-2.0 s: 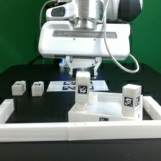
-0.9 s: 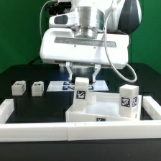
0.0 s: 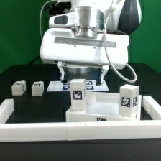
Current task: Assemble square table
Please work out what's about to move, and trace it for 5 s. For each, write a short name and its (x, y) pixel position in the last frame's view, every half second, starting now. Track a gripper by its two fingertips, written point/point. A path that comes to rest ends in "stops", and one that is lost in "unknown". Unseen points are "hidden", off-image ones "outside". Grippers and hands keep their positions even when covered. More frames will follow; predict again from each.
white table leg with markers: (78, 95) (78, 95) (78, 95) (78, 95) (78, 95) (76, 95) (80, 95) (88, 97) (92, 97) (93, 98) (94, 98)
white table leg with markers: (129, 101) (129, 101) (129, 101) (129, 101) (129, 101) (126, 101) (129, 99) (134, 94) (133, 92) stops
white square tabletop: (106, 109) (106, 109) (106, 109) (106, 109) (106, 109) (104, 109) (104, 108) (105, 107) (102, 106) stops
gripper: (67, 82)/(96, 84) (61, 72)/(90, 74) (65, 78)/(94, 78) (59, 86)/(88, 85) (61, 88)/(89, 87) (69, 88)/(82, 88) (72, 88)/(84, 89) (82, 89)/(91, 91) (88, 89)/(94, 91) (87, 88)/(103, 92) (83, 90)/(110, 91)

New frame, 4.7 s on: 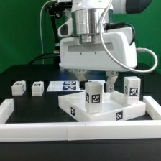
white table leg with markers: (132, 91) (132, 91) (132, 91) (132, 91) (132, 91) (131, 91) (130, 90) (134, 91) (136, 92) (135, 93) (135, 93)
white square tabletop: (101, 106) (101, 106) (101, 106) (101, 106) (101, 106) (101, 106) (99, 106) (103, 106) (106, 107) stops
gripper: (85, 89)/(106, 91) (80, 90)/(109, 90) (80, 90)/(109, 89) (82, 90)/(105, 89) (87, 90)/(99, 89) (87, 90)/(101, 90) (88, 90)/(100, 91) (92, 91)/(100, 92) (95, 90)/(100, 92) (92, 89)/(105, 93) (85, 90)/(109, 93)

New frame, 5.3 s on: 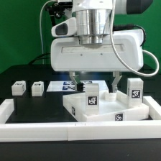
white table leg with markers: (92, 99) (92, 99) (91, 99) (90, 99) (90, 99) (90, 99) (93, 99) (95, 100) (97, 99) stops
gripper: (82, 91)/(109, 92) (76, 94)/(105, 93) (83, 93)/(97, 93) (83, 93)/(96, 93) (83, 93)/(96, 93) (83, 93)/(97, 93) (86, 93)/(98, 94) (89, 92)/(99, 94) (93, 92)/(98, 95) (94, 91)/(99, 96) (89, 91)/(107, 96)

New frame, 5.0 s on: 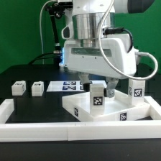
white table leg with markers: (137, 92) (137, 92) (137, 92) (137, 92) (137, 92) (138, 93) (139, 94) (143, 96) (145, 98) stops
white square tabletop: (106, 106) (106, 106) (106, 106) (106, 106) (106, 106) (107, 107) (108, 107) (116, 108) (120, 108) stops
gripper: (89, 91)/(107, 96) (84, 92)/(111, 94) (82, 93)/(111, 93) (88, 94)/(102, 93) (89, 93)/(102, 93) (91, 93)/(102, 94) (95, 93)/(102, 96) (97, 93)/(99, 96) (99, 93)/(99, 96) (101, 90)/(101, 97) (104, 83)/(106, 89)

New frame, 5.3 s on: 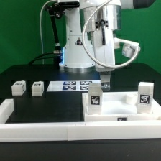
white table leg with markers: (95, 99) (94, 98) (94, 98) (94, 98) (94, 98) (94, 98) (94, 99) (93, 100) (93, 101) (91, 102) (96, 102)
white table leg with markers: (145, 98) (144, 98) (144, 98) (144, 98) (144, 98) (144, 98) (145, 99) (144, 100) (143, 99) (139, 98) (138, 95)
white square tabletop: (120, 108) (120, 108) (120, 108) (120, 108) (120, 108) (120, 108) (120, 109) (119, 109) (116, 109) (110, 108) (106, 107)
gripper: (104, 84)/(106, 89) (111, 79)/(112, 83) (114, 78)/(116, 83) (114, 81)/(113, 88) (112, 89)/(113, 96) (110, 94)/(112, 102) (109, 97)/(111, 102) (109, 99)/(110, 99) (106, 99)/(106, 99) (91, 98)/(91, 98) (92, 98)/(93, 98)

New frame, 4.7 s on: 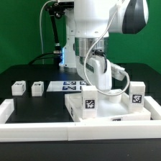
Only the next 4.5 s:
white table leg with markers: (90, 102) (100, 102) (113, 100) (120, 94) (127, 89) (128, 85) (120, 81) (105, 80) (115, 83) (117, 84)
white table leg with markers: (137, 97) (139, 94) (134, 88) (125, 85) (116, 81) (103, 79) (92, 79) hidden (76, 83) (77, 84)
white square tabletop: (106, 108) (106, 106) (101, 103) (102, 101) (104, 99) (101, 98) (93, 98) (82, 97) (95, 102) (97, 103)
gripper: (92, 98)/(92, 98) (87, 97)/(88, 98) (76, 98)/(77, 98) (74, 98)/(76, 98) (74, 99)/(76, 99) (71, 100)/(74, 99) (80, 104)/(81, 104) (77, 105)/(78, 104) (98, 115)/(98, 114) (96, 115)/(96, 114)

